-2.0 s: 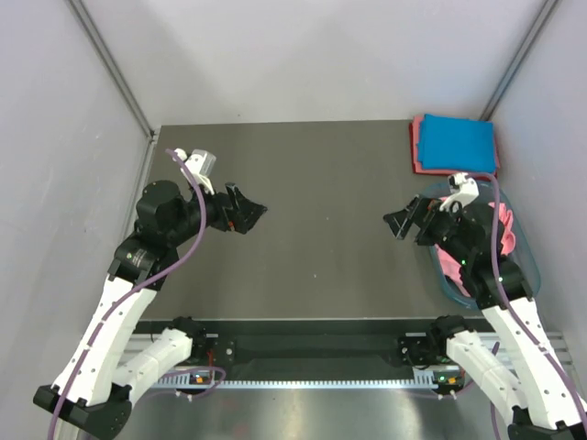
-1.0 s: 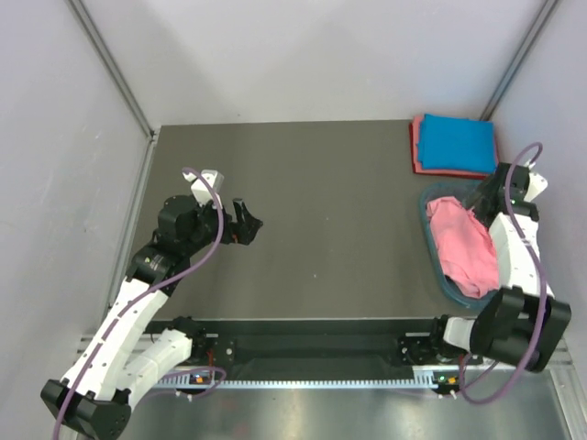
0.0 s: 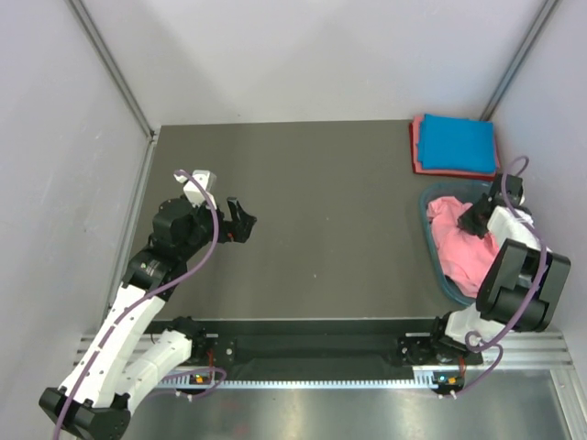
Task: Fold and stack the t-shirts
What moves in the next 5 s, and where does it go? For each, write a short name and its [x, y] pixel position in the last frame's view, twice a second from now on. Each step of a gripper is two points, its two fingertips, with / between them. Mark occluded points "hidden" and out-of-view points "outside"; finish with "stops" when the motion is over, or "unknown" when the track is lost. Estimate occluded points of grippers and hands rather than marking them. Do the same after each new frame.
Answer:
pink t-shirt: [469, 244] [462, 176] [385, 188] [318, 232] [313, 238] [314, 238] [279, 222] [265, 220] stops
robot's left gripper: [225, 214]/[254, 217] [220, 213]/[250, 215] [213, 215]/[243, 213] [218, 224]/[247, 217] [259, 243]/[282, 233] [291, 240]/[298, 236] [238, 205]/[238, 205] [212, 219]/[228, 207] [225, 231]/[241, 219] [237, 228]/[237, 228] [236, 226]/[236, 226]
robot's right gripper: [461, 227]/[461, 227] [511, 133]/[511, 133] [403, 89]/[403, 89] [306, 220]/[317, 220] [345, 231]/[359, 231] [346, 231]/[361, 232] [356, 243]/[369, 247] [326, 257]/[335, 257] [285, 255]/[294, 252] stops

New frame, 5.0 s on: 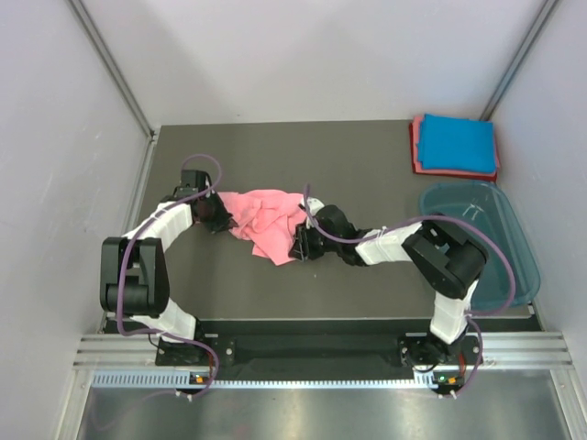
pink t-shirt: [266, 221] [264, 204] [295, 176] [291, 201] [289, 216] [289, 216] [289, 216] [289, 216] [289, 216] [286, 206] [284, 210]
robot's left gripper: [236, 225]/[236, 225] [248, 163]/[248, 163] [244, 155]/[246, 153] [205, 221]/[218, 211] [266, 267]/[279, 269] [274, 285]/[285, 291] [274, 294]/[280, 297] [271, 289]/[277, 292] [269, 290]/[269, 290] [209, 217]/[209, 217] [218, 237]/[218, 237]
robot's right gripper: [289, 254]/[294, 252] [339, 191]/[339, 191] [314, 181]/[314, 181] [273, 269]/[281, 264] [336, 213]/[346, 214] [353, 221]/[361, 222] [354, 222]/[362, 224] [355, 223]/[363, 225] [356, 220]/[364, 222] [340, 178]/[349, 181] [330, 195]/[339, 197]

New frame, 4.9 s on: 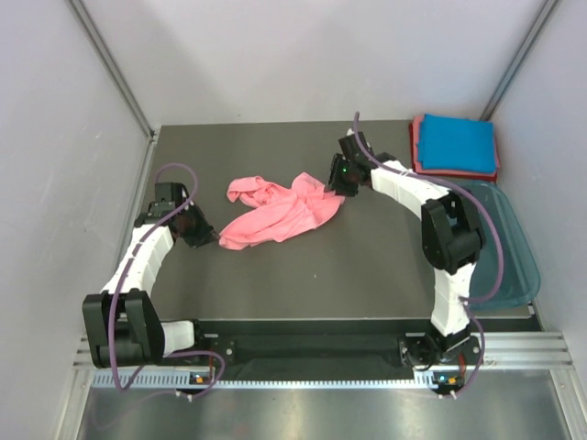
pink t-shirt: [284, 210] [283, 210] [286, 172] [354, 157] [363, 176] [365, 183] stops
robot's left gripper: [218, 237]/[218, 237] [217, 236]/[217, 236] [204, 131]/[204, 131] [181, 158]/[181, 158] [241, 195]/[248, 190] [287, 172]/[299, 167] [297, 174]/[297, 174] [243, 188]/[250, 184] [287, 164]/[298, 163] [297, 174]/[305, 174] [292, 174]/[301, 175]
robot's right gripper: [327, 190]/[336, 193] [335, 196]/[342, 199] [352, 132]/[352, 132] [384, 139]/[384, 139] [387, 233]/[387, 233] [385, 245]/[385, 245] [383, 246]/[383, 246] [384, 257]/[384, 257] [387, 253]/[387, 253] stops

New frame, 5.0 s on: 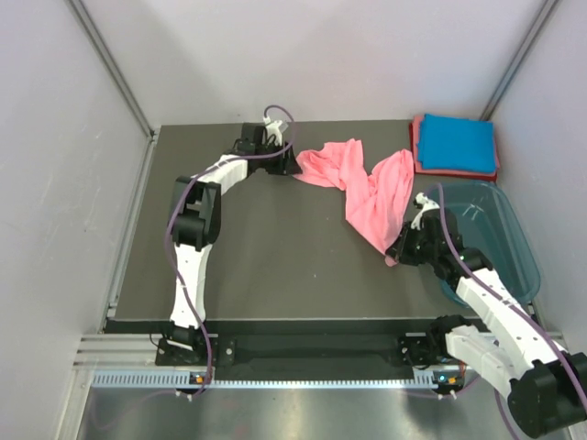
pink t-shirt: [365, 188] [365, 188] [354, 192] [310, 209] stops
robot's left gripper: [291, 171]/[301, 172] [295, 160]/[305, 161] [278, 187]/[278, 187] [213, 226]/[213, 226] [218, 201]/[228, 195] [230, 208]/[240, 202] [236, 206]/[241, 203] [236, 205]/[236, 205] [227, 208]/[227, 208] [225, 206]/[226, 205] [232, 198]/[233, 197]
robot's right gripper: [387, 252]/[387, 252] [387, 253]/[387, 253] [387, 253]/[387, 253] [382, 254]/[382, 254] [376, 241]/[381, 242] [337, 219]/[344, 219] [353, 236]/[354, 236] [373, 201]/[373, 201] [388, 236]/[388, 236] [375, 209]/[375, 209] [389, 200]/[400, 206]

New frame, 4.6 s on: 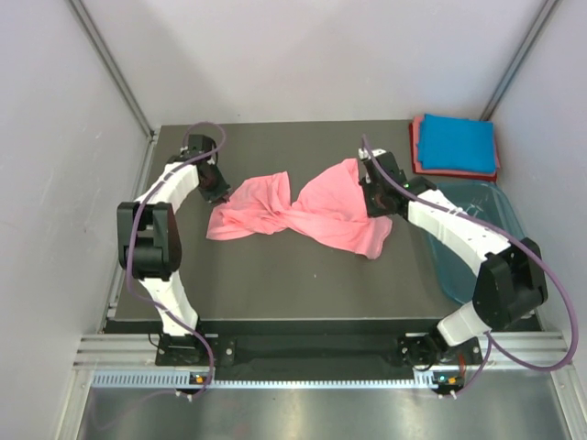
robot's left gripper: [227, 201]/[228, 200] [236, 198]/[240, 196] [265, 201]/[276, 197] [240, 201]/[251, 196] [215, 211]/[227, 205] [218, 219]/[228, 212] [217, 220]/[226, 211] [218, 216]/[227, 207] [220, 216]/[223, 212] [220, 197]/[220, 197] [212, 175]/[212, 175]
robot's right gripper: [370, 210]/[375, 209] [387, 199]/[396, 205] [387, 226]/[396, 231] [385, 224]/[395, 228] [380, 231]/[389, 235] [379, 233]/[388, 236] [378, 234]/[388, 237] [378, 234]/[388, 237] [379, 236]/[388, 240] [385, 249]/[395, 253] [379, 259]/[390, 262]

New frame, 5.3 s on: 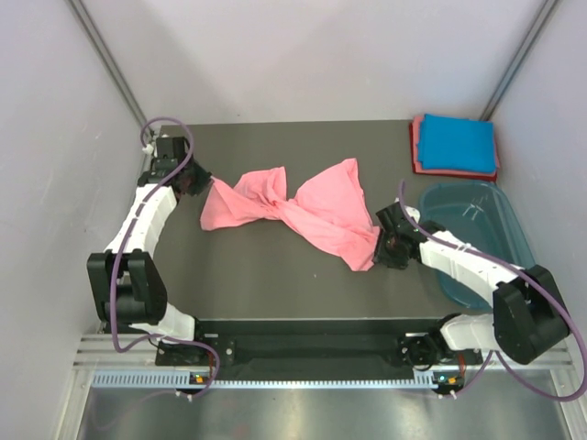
pink t-shirt: [302, 210] [303, 212] [302, 211] [289, 204] [280, 197] [275, 189] [274, 213] [276, 228] stops
robot's left gripper: [211, 181]/[211, 181] [211, 193]/[211, 193] [202, 189]/[202, 189] [181, 171]/[181, 171] [175, 174]/[175, 174] [144, 141]/[144, 141] [139, 146]/[139, 146] [177, 178]/[177, 178] [179, 177]/[179, 177] [189, 181]/[189, 181] [190, 180]/[190, 180]
robot's right gripper: [377, 261]/[387, 264] [367, 264]/[379, 267] [377, 257]/[377, 257] [393, 229]/[393, 229] [397, 201]/[397, 201] [399, 159]/[399, 159] [404, 130]/[404, 130] [374, 179]/[374, 179] [370, 181]/[378, 184] [352, 242]/[359, 249] [349, 257]/[355, 265]

